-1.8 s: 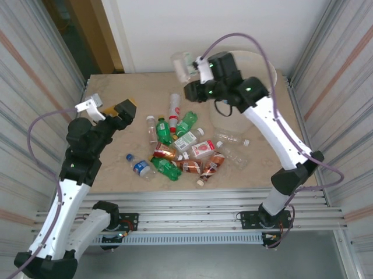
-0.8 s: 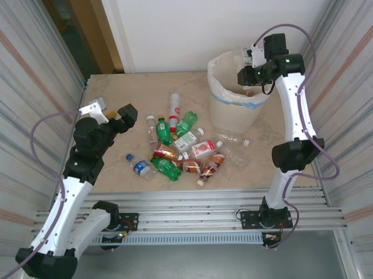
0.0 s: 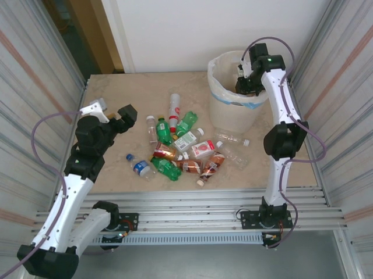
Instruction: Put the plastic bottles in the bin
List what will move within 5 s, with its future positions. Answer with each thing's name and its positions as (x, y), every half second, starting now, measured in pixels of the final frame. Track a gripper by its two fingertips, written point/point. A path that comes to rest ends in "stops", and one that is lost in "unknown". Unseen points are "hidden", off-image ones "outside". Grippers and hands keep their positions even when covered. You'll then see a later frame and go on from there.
clear bottle with blue label: (141, 167) (141, 167) (141, 167) (141, 167) (141, 167) (140, 168) (138, 169) (135, 168) (136, 143) (143, 117) (162, 101)
robot's left gripper: (115, 114)/(132, 106) (115, 121)/(132, 112) (116, 136)/(133, 126) (126, 166)/(142, 156) (134, 175)/(151, 165) (137, 177)/(150, 168) (136, 179)/(148, 170) (136, 175)/(145, 169) (134, 158)/(143, 153) (143, 127)/(152, 124) (162, 110)/(171, 110)
robot's right gripper: (240, 93)/(247, 91) (236, 93)/(249, 90) (239, 79)/(255, 75) (241, 70)/(265, 67) (240, 70)/(266, 66) (239, 72)/(265, 69) (237, 74)/(263, 71) (232, 75)/(258, 72) (219, 84)/(243, 80) (212, 88)/(234, 86) (200, 87)/(219, 86)

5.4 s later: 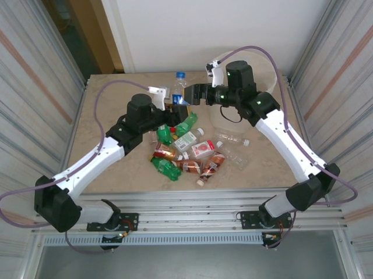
clear bottle with blue label: (180, 96) (188, 97) (201, 89) (225, 73) (239, 64) hidden hidden hidden hidden hidden hidden
robot's left gripper: (180, 106)/(189, 108) (189, 108)/(197, 112) (182, 103)/(197, 111) (159, 105)/(178, 111) (150, 107)/(171, 111) (148, 109)/(169, 111) (147, 109)/(167, 110) (140, 113)/(160, 112) (136, 117)/(156, 114) stops
robot's right gripper: (184, 92)/(199, 90) (182, 92)/(191, 91) (197, 77)/(203, 77) (239, 47)/(245, 48) (228, 65)/(234, 67) (218, 74)/(230, 77) (228, 65)/(242, 68) (227, 110)/(248, 112) (211, 157)/(230, 163) (207, 159)/(220, 166) (209, 160)/(221, 167)

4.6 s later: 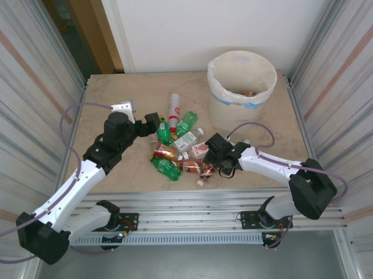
brown coffee bottle: (212, 167) (212, 169) (210, 164) (213, 137) (228, 93) (245, 73) (249, 75) (249, 80) (244, 86) (240, 90) (241, 91)
robot's left gripper: (136, 118)/(156, 115) (135, 118)/(155, 115) (135, 118)/(155, 115) (134, 118)/(154, 115) (134, 118)/(153, 115) (133, 119)/(153, 116) (133, 119)/(153, 116) (132, 119)/(152, 116) (130, 122)/(150, 118) (128, 123)/(147, 118) (126, 125)/(146, 120)
robot's right gripper: (208, 160)/(221, 167) (209, 160)/(221, 167) (209, 160)/(219, 164) (203, 132)/(214, 133) (221, 78)/(233, 77) (246, 54)/(258, 55) (245, 64)/(256, 64) (242, 72)/(253, 72) (238, 76)/(254, 74) (239, 70)/(258, 68) (234, 75)/(258, 71)

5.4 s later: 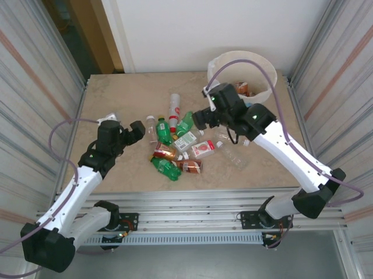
green bottle with yellow cap: (166, 167) (166, 167) (165, 168) (164, 169) (163, 171) (163, 169) (166, 157) (181, 128) (233, 80) (253, 61) (250, 69)
robot's left gripper: (122, 134)/(140, 125) (121, 143)/(136, 131) (119, 146)/(133, 133) (118, 147)/(133, 133) (118, 147)/(132, 133) (118, 147)/(132, 133) (118, 147)/(132, 133) (123, 145)/(139, 136) (145, 146)/(164, 148) (149, 140)/(168, 144) (149, 139)/(168, 143)
robot's right gripper: (199, 116)/(221, 105) (167, 158)/(185, 145) (162, 176)/(175, 163) (161, 176)/(171, 164) (162, 176)/(169, 168) (164, 175)/(169, 169) (163, 160)/(169, 155) (176, 137)/(182, 133) (227, 83)/(236, 81) (252, 64)/(261, 64) (246, 74)/(254, 73)

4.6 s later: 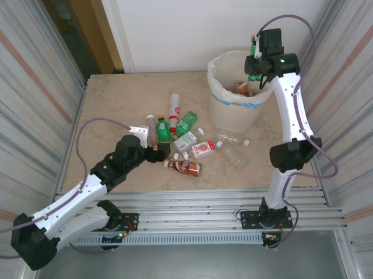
green bottle with yellow cap: (255, 59) (249, 71) (228, 86) (226, 85) (226, 85) (226, 85) (226, 85) (226, 85) (226, 85) (226, 86) (227, 89)
robot's left gripper: (149, 140)/(168, 144) (149, 139)/(168, 143) (148, 139)/(167, 142) (145, 136)/(165, 139) (145, 132)/(165, 134) (144, 132)/(164, 134) (140, 133)/(160, 134) (138, 133)/(158, 134) stops
robot's right gripper: (251, 66)/(259, 65) (244, 76)/(255, 75) (243, 74)/(257, 73) (240, 84)/(260, 80) (235, 139)/(258, 137) (228, 154)/(250, 153) (221, 158)/(242, 157) (223, 156)/(243, 155) (221, 159)/(237, 158) (221, 160)/(234, 158) (221, 160)/(233, 157)

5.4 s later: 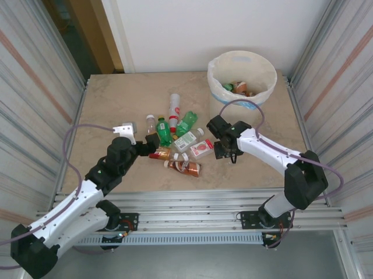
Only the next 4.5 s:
clear bottle with white cap: (226, 149) (225, 150) (223, 151) (209, 140) (221, 102) (240, 56) (249, 52) (252, 65) (254, 72) (252, 89)
robot's right gripper: (221, 153)/(233, 151) (220, 155)/(231, 152) (219, 156)/(229, 153) (205, 147)/(216, 143) (208, 106)/(220, 103) (237, 62)/(249, 62) (246, 59)/(257, 59) (249, 69)/(259, 69) (250, 76)/(263, 75) (248, 71)/(268, 69)

